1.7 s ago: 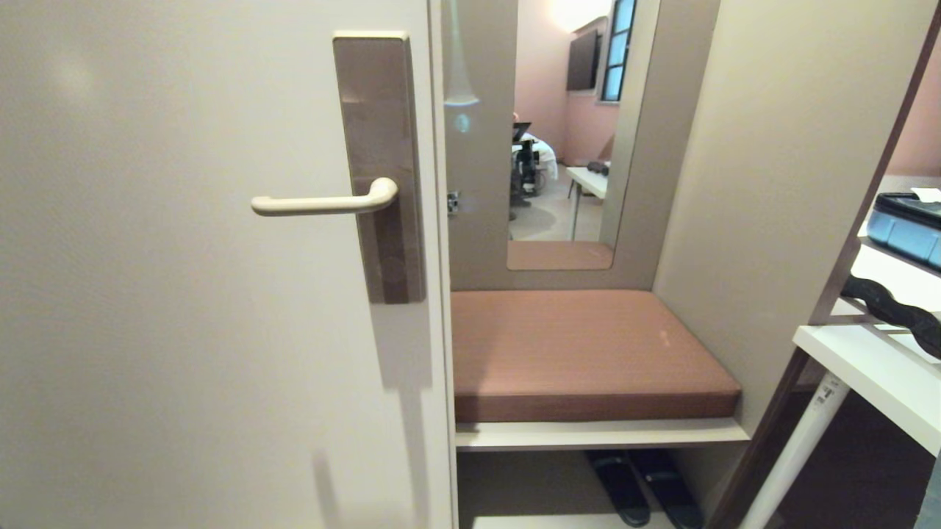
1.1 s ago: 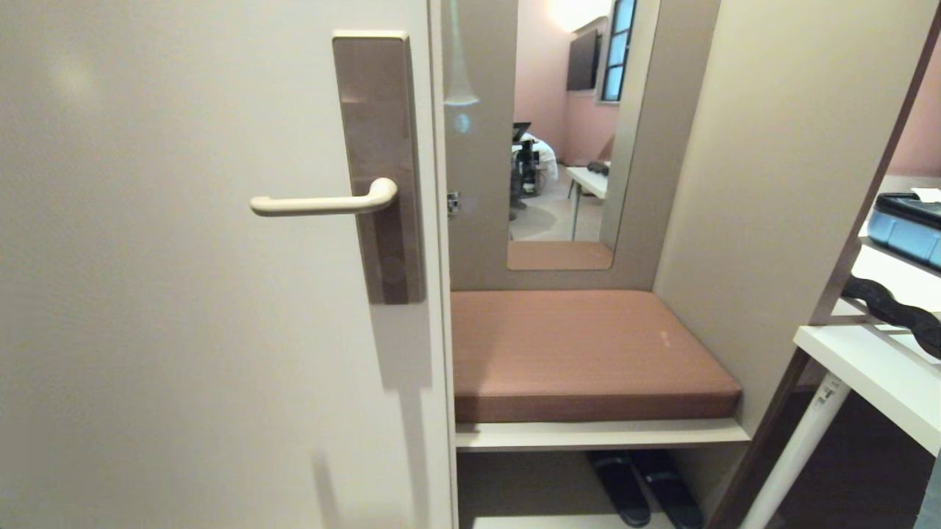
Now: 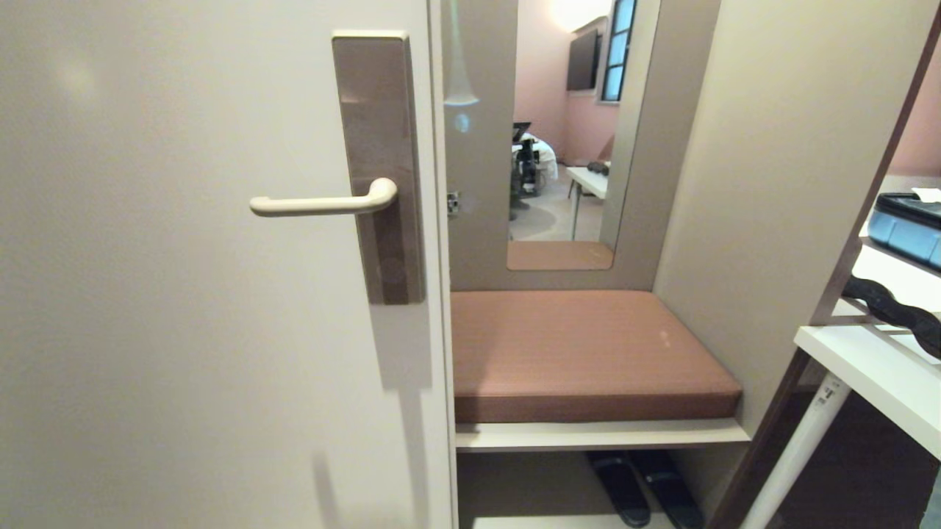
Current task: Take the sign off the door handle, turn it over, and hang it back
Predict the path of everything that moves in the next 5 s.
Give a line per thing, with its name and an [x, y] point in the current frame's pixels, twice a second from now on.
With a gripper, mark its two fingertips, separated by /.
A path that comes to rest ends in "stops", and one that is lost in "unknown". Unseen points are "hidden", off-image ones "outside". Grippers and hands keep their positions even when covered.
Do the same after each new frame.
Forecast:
blue do-not-disturb sign: hidden hidden hidden hidden hidden [931, 330] [905, 316] [860, 304] [778, 280] [642, 247] [551, 267]
robot's left gripper: outside outside outside outside outside [46, 460]/[48, 461] [116, 435]/[118, 436] [170, 410]/[171, 411] [246, 393]/[247, 395] [278, 404]/[279, 406] [287, 390]/[303, 409]
robot's right gripper: outside outside outside outside outside outside [881, 330]/[882, 328] [849, 337]/[849, 334] [764, 323]/[764, 320] [637, 292]/[637, 289] [547, 300]/[547, 298]

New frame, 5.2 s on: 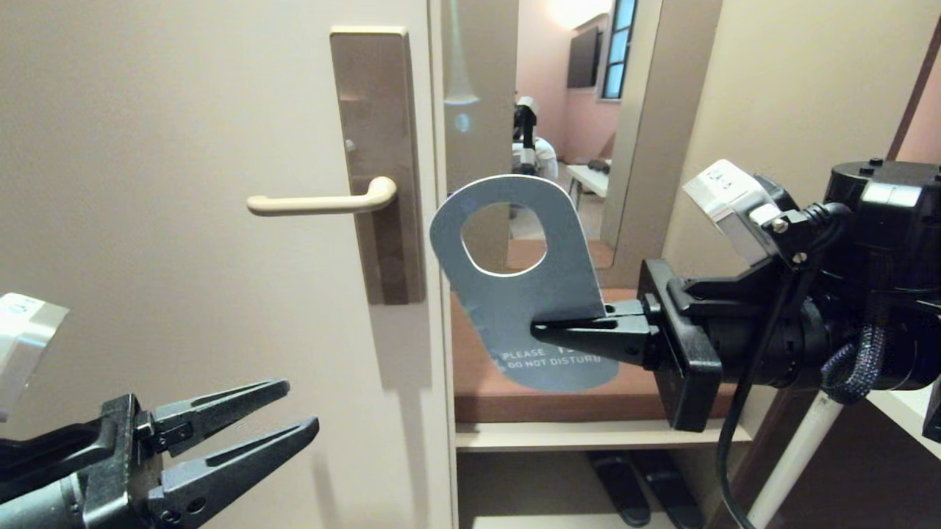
blue do-not-disturb sign: [525, 282] [488, 302] [454, 296] [434, 300] [418, 312] [408, 313] [396, 278] [387, 294] [376, 307] stops
robot's left gripper: [285, 384]/[313, 416] [282, 372]/[327, 425] [298, 361]/[346, 436] [325, 381]/[372, 484] [365, 386]/[411, 522] [381, 396]/outside [396, 380]/[449, 509] [415, 370]/[471, 497] [419, 366]/[476, 483] [427, 380]/[479, 516] [435, 375]/[490, 511]
robot's right gripper: [532, 318]/[532, 315] [489, 353]/[489, 349] [462, 353]/[463, 350] [441, 352]/[441, 349] [426, 365]/[427, 362] [418, 366]/[419, 363] [400, 337]/[401, 334] [395, 355]/[395, 352] [385, 372]/[386, 369] stops

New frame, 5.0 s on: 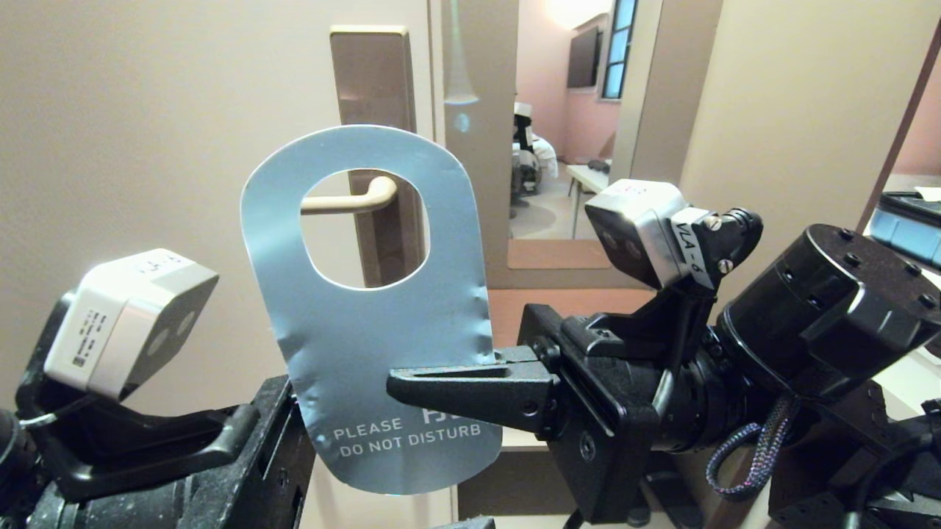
blue do-not-disturb sign: [372, 307] [373, 310] [375, 316] [376, 320] [376, 328] [371, 339] [346, 329] [319, 318] [293, 307] [276, 302] [248, 315]
robot's left gripper: [435, 375]/[490, 511] [435, 385]/[488, 523] [447, 408]/[471, 469] [457, 433]/[459, 437] [460, 442]/[461, 446] [454, 445]/[456, 449] [424, 439]/[425, 442] [390, 397]/[390, 400] [382, 397]/[383, 400] [373, 389]/[374, 391] [354, 404]/[355, 406]
robot's right gripper: [382, 373]/[383, 370] [383, 374]/[383, 371] [383, 376]/[384, 372] [384, 378]/[385, 375] [382, 402]/[389, 359] [384, 451]/[399, 347] [416, 451]/[424, 330] [459, 408]/[457, 333] [504, 312]/[504, 311] [588, 262]/[589, 262] [704, 300]/[705, 300]

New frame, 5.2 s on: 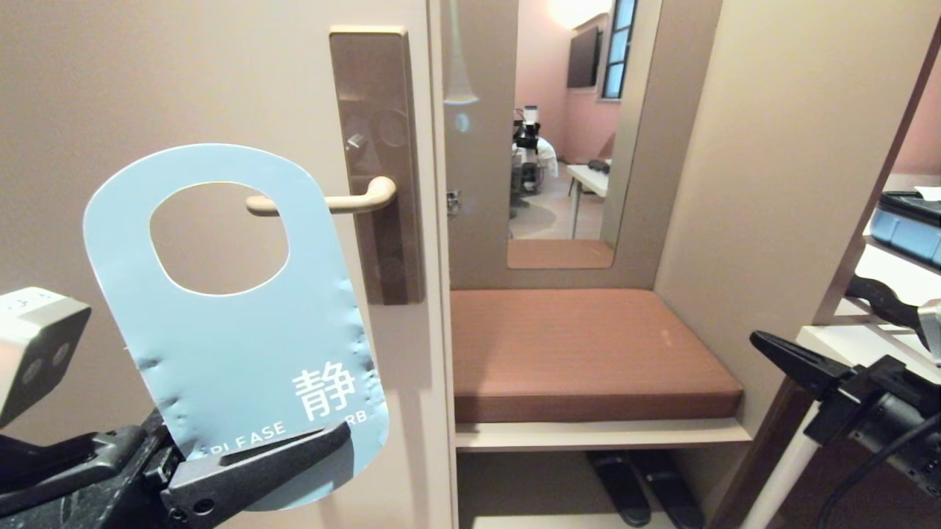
blue do-not-disturb sign: [235, 325] [192, 334] [148, 342] [143, 348] [145, 361] [144, 369] [135, 376] [109, 380] [81, 367] [62, 339] [53, 313]
robot's left gripper: [344, 417]/[344, 420] [317, 435]/[317, 438] [291, 445]/[291, 449] [287, 448]/[287, 452] [287, 459]/[287, 463] [286, 465]/[286, 469] [280, 469]/[280, 473] [262, 479]/[262, 484] [231, 439]/[231, 442] [178, 374]/[179, 375] [141, 369]/[143, 370]
robot's right gripper: [751, 330]/[752, 329] [806, 350]/[808, 350] [833, 385]/[834, 385] [858, 483]/[859, 482] outside outside outside outside outside stops

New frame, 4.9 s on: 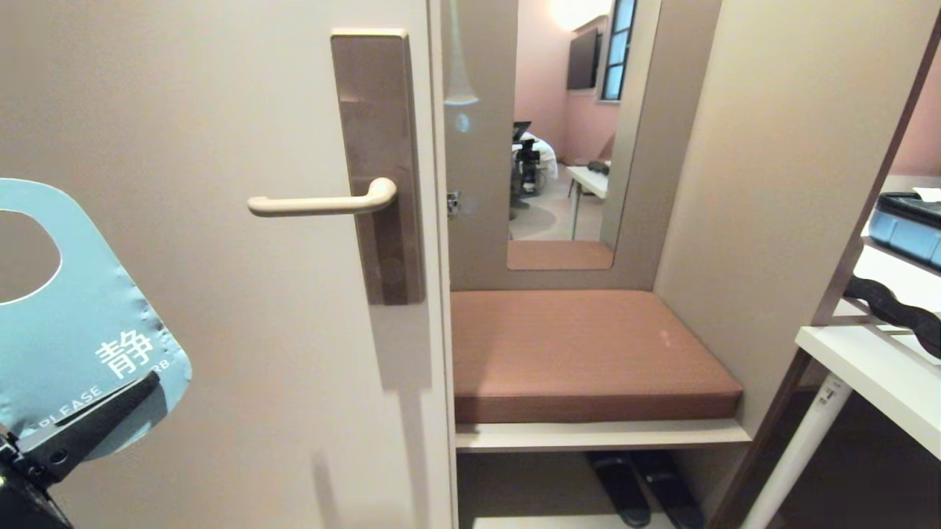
blue do-not-disturb sign: [49, 319] [64, 296] [91, 273] [121, 258] [147, 255] [176, 249] [202, 243] [219, 240] [242, 247] [257, 252] [283, 249]
robot's left gripper: [151, 373]/[153, 374] [128, 350]/[131, 350] [153, 333]/[155, 333] [167, 308]/[169, 308] [186, 307]/[189, 308] [218, 297]/[221, 297] [232, 295]/[235, 295] [249, 288]/[251, 289] [268, 296]/[270, 296] [275, 299]/[277, 300] [300, 296]/[302, 297]

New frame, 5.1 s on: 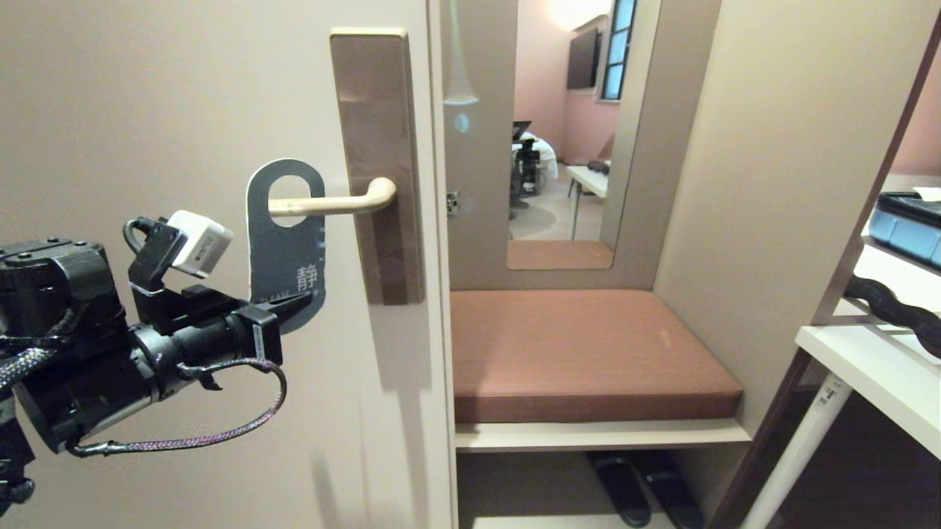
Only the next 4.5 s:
blue do-not-disturb sign: [287, 248] [309, 254] [325, 251] [341, 245] [349, 263] stops
robot's left gripper: [302, 294]/[304, 295] [322, 298]/[324, 298] [340, 292]/[341, 293] [361, 290]/[363, 290] [352, 289]/[376, 301] [336, 287]/[385, 311] [312, 304]/[371, 336] [285, 316]/[351, 354] [288, 327]/[323, 346] [300, 316]/[302, 317]

